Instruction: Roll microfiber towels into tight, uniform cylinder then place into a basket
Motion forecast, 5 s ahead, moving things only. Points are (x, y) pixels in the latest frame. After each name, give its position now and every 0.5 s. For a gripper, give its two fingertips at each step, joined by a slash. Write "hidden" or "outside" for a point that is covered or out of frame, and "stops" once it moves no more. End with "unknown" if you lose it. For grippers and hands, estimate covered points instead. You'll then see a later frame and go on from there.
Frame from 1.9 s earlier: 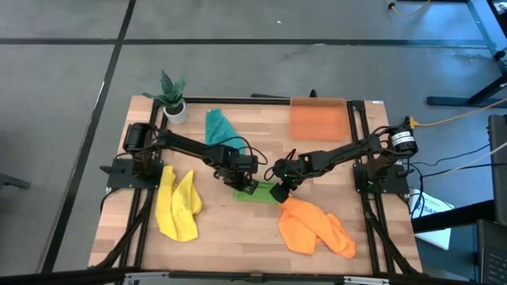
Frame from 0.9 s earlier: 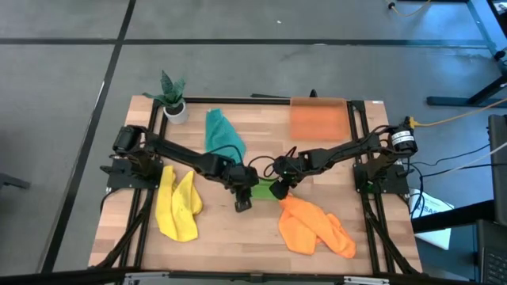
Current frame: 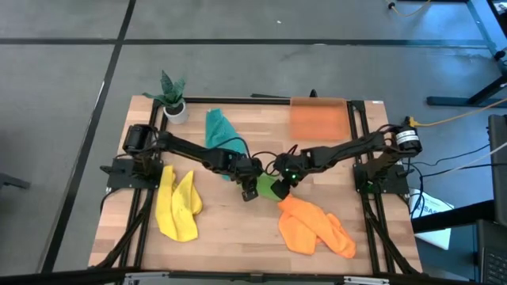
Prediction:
green microfiber towel: (265, 187) (266, 185) (266, 184) (266, 184) (266, 183) (266, 182) (265, 180) (264, 178) (264, 174) (266, 169) (264, 166)
robot's left gripper: (254, 181)/(255, 184) (256, 179)/(257, 182) (256, 178)/(257, 181) (256, 175)/(257, 178) (256, 174)/(257, 177) (256, 174)/(257, 177) (257, 171)/(258, 174) (253, 170)/(254, 173) (249, 167)/(250, 171) stops
robot's right gripper: (275, 193)/(280, 188) (274, 188)/(278, 183) (272, 192)/(274, 185) (268, 191)/(270, 183) (268, 188)/(270, 180) (268, 189)/(271, 181) (270, 189)/(272, 182) (276, 186)/(276, 184) (276, 183)/(276, 182) (278, 170)/(278, 170) (274, 172)/(274, 171)

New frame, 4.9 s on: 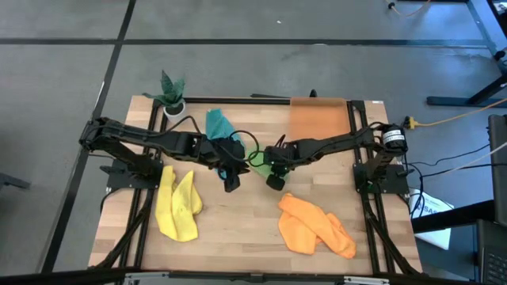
green microfiber towel: (264, 165) (263, 168) (263, 170) (264, 170) (264, 170) (264, 170) (266, 168) (275, 155) (273, 158) (271, 161) (271, 162)
robot's right gripper: (274, 171)/(274, 170) (276, 176)/(276, 176) (270, 181)/(274, 175) (263, 178)/(268, 171) (267, 178)/(271, 171) (267, 180)/(269, 176) (273, 170)/(273, 170) (279, 157)/(280, 157) (275, 170)/(275, 169) (273, 172)/(277, 168) (274, 168)/(279, 163)

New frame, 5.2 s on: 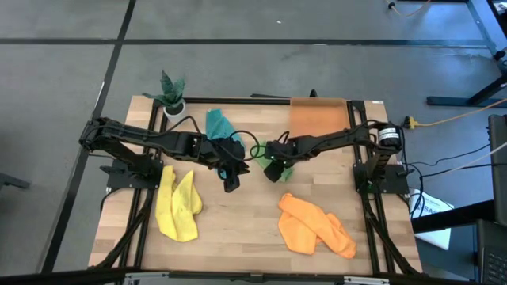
green microfiber towel: (271, 162) (273, 161) (273, 161) (278, 148) (291, 127) (302, 112) (301, 113) (300, 114) stops
robot's right gripper: (275, 167)/(280, 162) (277, 171)/(282, 165) (279, 167)/(279, 166) (282, 151)/(283, 150) (296, 127)/(297, 126) (304, 111)/(305, 110) (303, 117)/(304, 117) (304, 126)/(305, 126) (298, 122)/(301, 122) (292, 119)/(298, 119) (296, 111)/(303, 111)

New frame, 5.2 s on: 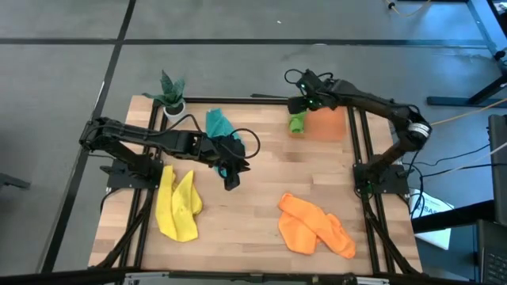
robot's left gripper: (249, 166)/(249, 169) (239, 168)/(240, 171) (227, 170)/(229, 172) (228, 159)/(231, 160) (229, 157)/(232, 158) (230, 157)/(233, 159) (234, 156)/(236, 159) (234, 157)/(235, 159) (231, 156)/(234, 160) (228, 155)/(231, 160) (225, 155)/(228, 159)
robot's right gripper: (300, 106)/(308, 105) (292, 139)/(298, 133) (291, 169)/(295, 161) stops

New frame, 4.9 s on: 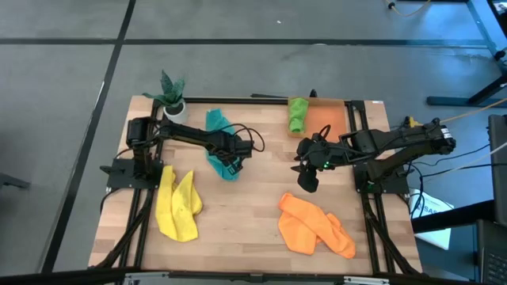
teal microfiber towel: (224, 144) (224, 144) (224, 144) (222, 144) (222, 144) (227, 147) (232, 155) (233, 159) (235, 162) (236, 165) (238, 168)
robot's left gripper: (224, 153)/(228, 158) (229, 155)/(231, 160) (224, 155)/(228, 160) (220, 151)/(223, 156) (221, 153)/(221, 153) (224, 146)/(224, 146) (223, 145)/(223, 145) (224, 149)/(224, 149) (228, 153)/(228, 153) (231, 152)/(231, 152) (234, 154)/(234, 154)
robot's right gripper: (292, 169)/(295, 161) (292, 170)/(295, 161) (292, 170)/(295, 161) (292, 170)/(295, 161) (292, 170)/(295, 161) (287, 172)/(289, 163) (261, 184)/(261, 175) (243, 174)/(243, 165) (235, 176)/(234, 168) (234, 176)/(232, 168) (236, 182)/(232, 175)

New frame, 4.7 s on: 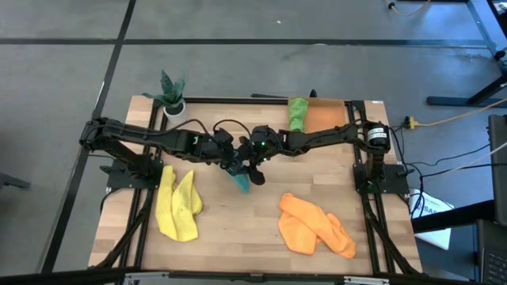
teal microfiber towel: (237, 166) (238, 169) (239, 172) (239, 172) (239, 172) (240, 170) (246, 158) (251, 139) (255, 119) (256, 140) (257, 162)
robot's left gripper: (234, 154)/(234, 154) (234, 154)/(234, 154) (234, 154)/(234, 154) (234, 152)/(234, 152) (234, 151)/(234, 151) (233, 150)/(233, 150) (232, 141)/(232, 141) (238, 110)/(238, 110) (238, 111)/(238, 111) (237, 155)/(237, 155) (237, 186)/(237, 186)
robot's right gripper: (232, 174)/(230, 166) (235, 182)/(231, 175) (238, 188)/(234, 180) (242, 197)/(239, 189) (243, 198)/(242, 194) (248, 191)/(248, 191) (264, 165)/(264, 165) (270, 125)/(270, 125) (271, 117)/(271, 117) (280, 163)/(280, 163) (280, 186)/(280, 186)

